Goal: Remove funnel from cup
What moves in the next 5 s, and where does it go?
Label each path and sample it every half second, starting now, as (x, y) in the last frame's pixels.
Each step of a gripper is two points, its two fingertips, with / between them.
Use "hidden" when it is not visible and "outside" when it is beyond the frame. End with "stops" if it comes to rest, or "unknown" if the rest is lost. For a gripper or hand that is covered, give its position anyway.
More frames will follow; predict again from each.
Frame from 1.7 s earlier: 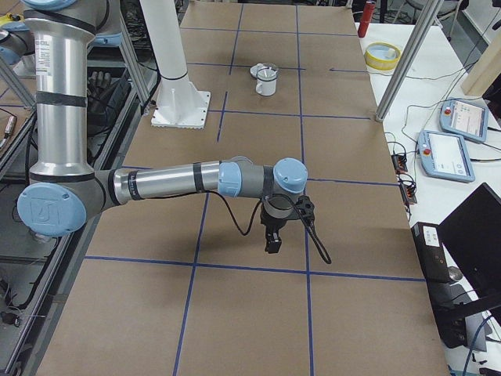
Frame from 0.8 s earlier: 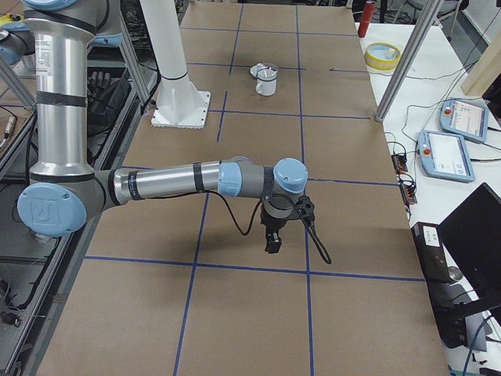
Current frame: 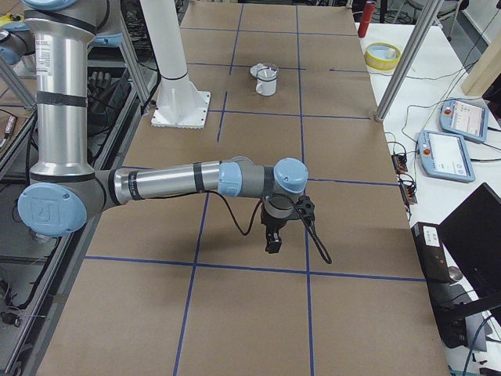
clear glass funnel: (267, 72) (267, 72) (267, 72) (267, 72) (267, 72) (266, 69) (265, 65) (287, 63) (315, 61) (335, 63) (333, 75)
robot's left gripper: outside/(302, 2) (296, 24)/(297, 30) (284, 49)/(288, 57) (270, 67)/(274, 76) (267, 76)/(269, 84) (268, 81)/(268, 81) (267, 76)/(268, 76) (288, 50)/(288, 50) (326, 46)/(326, 46) (346, 62)/(347, 61) (342, 75)/(342, 74)

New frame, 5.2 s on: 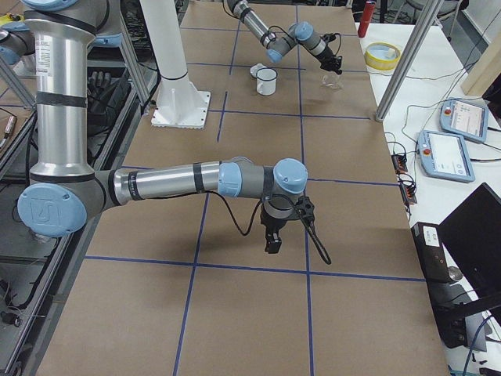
white lid with knob: (259, 71) (259, 71) (259, 71) (259, 71) (259, 71) (259, 71) (259, 69) (259, 63) (259, 57) (260, 55) (265, 63)
robot's left gripper: (340, 76)/(341, 76) (331, 72)/(341, 70) (311, 55)/(319, 58) (287, 37)/(288, 42) (267, 53)/(267, 61) (260, 62)/(261, 71) (259, 66)/(260, 72) (260, 67)/(260, 70) (261, 58)/(261, 60) (260, 49)/(261, 53) (266, 60)/(267, 64)

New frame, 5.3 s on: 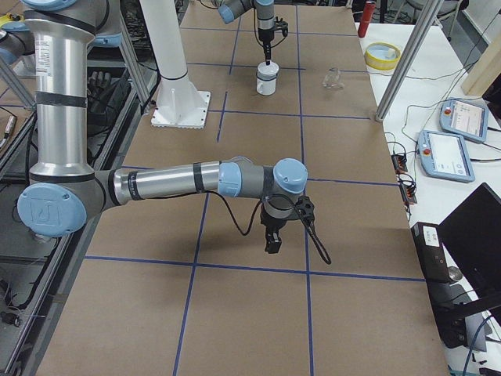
robot's left gripper: (268, 64)/(268, 68) (268, 66)/(268, 69) (267, 67)/(268, 70) (267, 67)/(268, 71) (267, 68)/(267, 71) (267, 68)/(268, 72) (267, 60)/(268, 69) (283, 33)/(280, 40) (289, 1)/(284, 9) outside/(272, 0) outside

